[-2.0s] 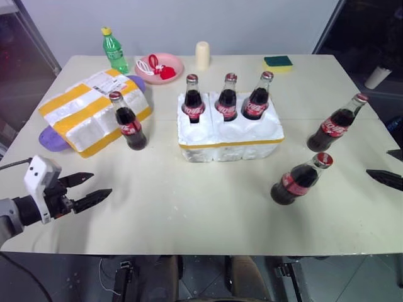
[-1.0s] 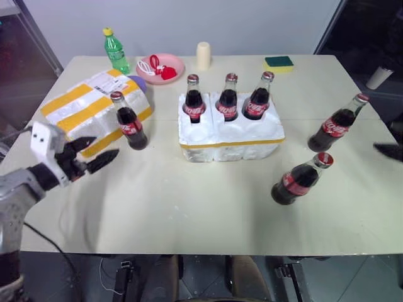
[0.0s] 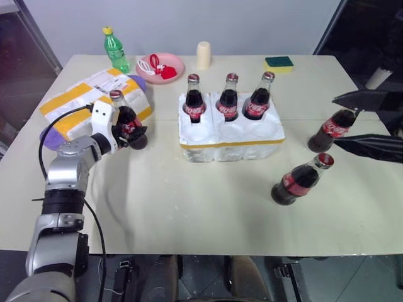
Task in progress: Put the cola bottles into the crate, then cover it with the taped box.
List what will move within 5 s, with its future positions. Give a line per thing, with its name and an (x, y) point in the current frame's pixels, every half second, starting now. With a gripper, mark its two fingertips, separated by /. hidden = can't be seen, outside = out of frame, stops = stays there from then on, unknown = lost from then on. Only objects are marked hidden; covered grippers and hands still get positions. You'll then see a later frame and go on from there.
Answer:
glass cola bottle: (129, 123) (134, 77) (193, 104) (197, 120) stops
glass cola bottle: (300, 180) (300, 180) (300, 180) (300, 180) (300, 180) (300, 180) (301, 180) (301, 162) (291, 101) (257, 111) (237, 117)
left gripper: (123, 121)/(148, 128) (140, 80)/(160, 93) (200, 106)/(208, 124) (204, 107)/(213, 130) (168, 82)/(173, 103) (198, 143)/(200, 174) (204, 141)/(206, 174) (201, 134)/(205, 164) (180, 118)/(190, 147) (181, 116)/(192, 145) (187, 114)/(199, 143)
right gripper: (332, 101)/(332, 141) (326, 110)/(323, 147) (334, 110)/(326, 142) (334, 118)/(322, 148) (384, 150)/(363, 173) (323, 191)/(300, 201) (307, 179)/(284, 187) (301, 160)/(279, 165) (290, 101)/(267, 111) (261, 104)/(241, 116) (283, 101)/(259, 114)

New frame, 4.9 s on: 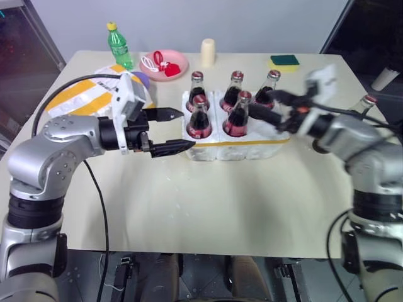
glass cola bottle: (237, 117) (234, 117) (234, 117) (234, 117) (230, 117) (229, 116) (229, 116) (229, 116) (234, 117) stops
glass cola bottle: (336, 125) (336, 125) (336, 125) (336, 125) (321, 81) (275, 100) (262, 111) (263, 114) (267, 116) stops
white foam box with yellow tape and purple handles: (96, 111) (96, 111) (96, 111) (96, 111) (96, 111) (96, 111) (96, 111) (96, 111) (96, 111) (96, 107) (112, 79)
left gripper: (184, 114)/(196, 143) (200, 115)/(210, 145) (205, 117)/(215, 148) (204, 118)/(214, 148) (201, 118)/(212, 148) (199, 116)/(210, 146) (147, 122)/(164, 148) (62, 132)/(90, 152) (50, 127)/(70, 144) (58, 124)/(68, 135) (66, 97)/(74, 106)
right gripper: (266, 93)/(244, 108) (350, 132)/(319, 135) (355, 131)/(327, 130) (342, 120)/(318, 122) (317, 81)/(292, 85) (272, 104)/(252, 111) (276, 109)/(260, 123) (305, 102)/(292, 125) (311, 101)/(303, 135) (319, 104)/(308, 138) (326, 107)/(311, 138)

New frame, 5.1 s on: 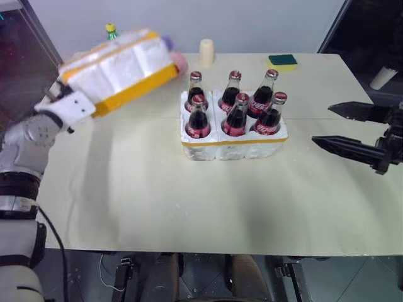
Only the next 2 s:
white foam box with yellow tape and purple handles: (117, 72) (173, 51) (224, 57) (233, 69) (241, 89)
left gripper: (68, 90)/(76, 99) (112, 60)/(117, 71) (152, 57)/(155, 70) (160, 67)/(164, 79) (170, 75)/(174, 92)
right gripper: (327, 108)/(312, 138) (324, 109)/(306, 137) (319, 109)/(301, 135) (315, 106)/(296, 130) (315, 106)/(296, 130)

